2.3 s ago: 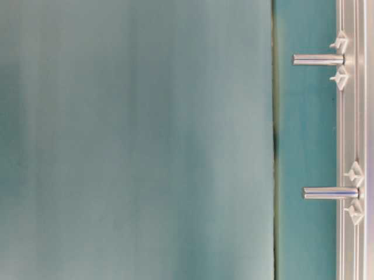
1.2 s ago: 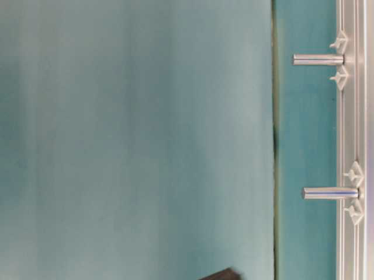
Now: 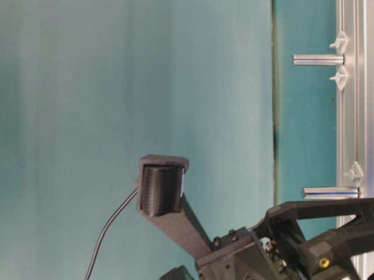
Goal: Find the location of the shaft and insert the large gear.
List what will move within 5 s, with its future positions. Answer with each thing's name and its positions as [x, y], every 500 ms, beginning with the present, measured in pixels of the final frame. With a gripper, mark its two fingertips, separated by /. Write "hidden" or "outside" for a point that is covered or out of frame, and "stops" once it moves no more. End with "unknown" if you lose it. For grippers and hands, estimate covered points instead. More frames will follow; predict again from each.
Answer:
large blue gear: hidden hidden hidden hidden hidden hidden [291, 113] [276, 88] [284, 64] [294, 58] [293, 58]
black robot gripper: outside outside outside outside outside outside [288, 113]/[279, 113] [274, 87]/[266, 88] [282, 59]/[274, 62] [292, 52]/[283, 56] [290, 52]/[282, 56]

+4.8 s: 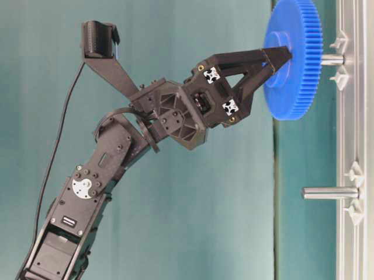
large blue gear: [293, 58] [293, 58] [293, 58] [307, 58] [323, 59] [332, 59] stops
black robot gripper: [290, 52]/[282, 56] [290, 52]/[282, 56] [290, 52]/[282, 56] [283, 47]/[270, 56] [267, 51]/[255, 59] [250, 61]/[239, 68] [201, 95]/[195, 108] [180, 140]/[175, 145] [162, 183]/[160, 179] [163, 230]/[161, 214] [158, 253]/[157, 232]

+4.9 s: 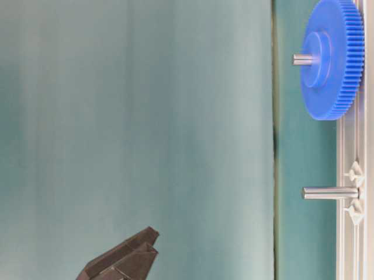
black robot gripper: [156, 251]/[156, 232] [162, 255]/[161, 235] [162, 255]/[162, 235] [162, 256]/[161, 236] [159, 258]/[159, 238] [157, 260]/[158, 240] [156, 260]/[157, 240] [158, 258]/[160, 239] [161, 257]/[162, 239] [168, 259]/[170, 241] [177, 257]/[178, 239]

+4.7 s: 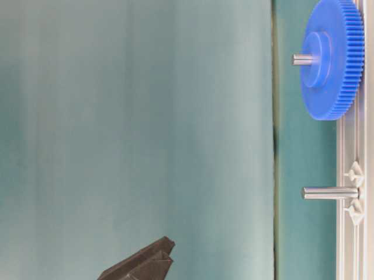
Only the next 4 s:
black robot gripper: [171, 260]/[172, 242] [180, 255]/[181, 238] [186, 253]/[186, 236] [186, 253]/[186, 236] [186, 252]/[186, 236] [186, 252]/[186, 236] [188, 250]/[188, 236] stops

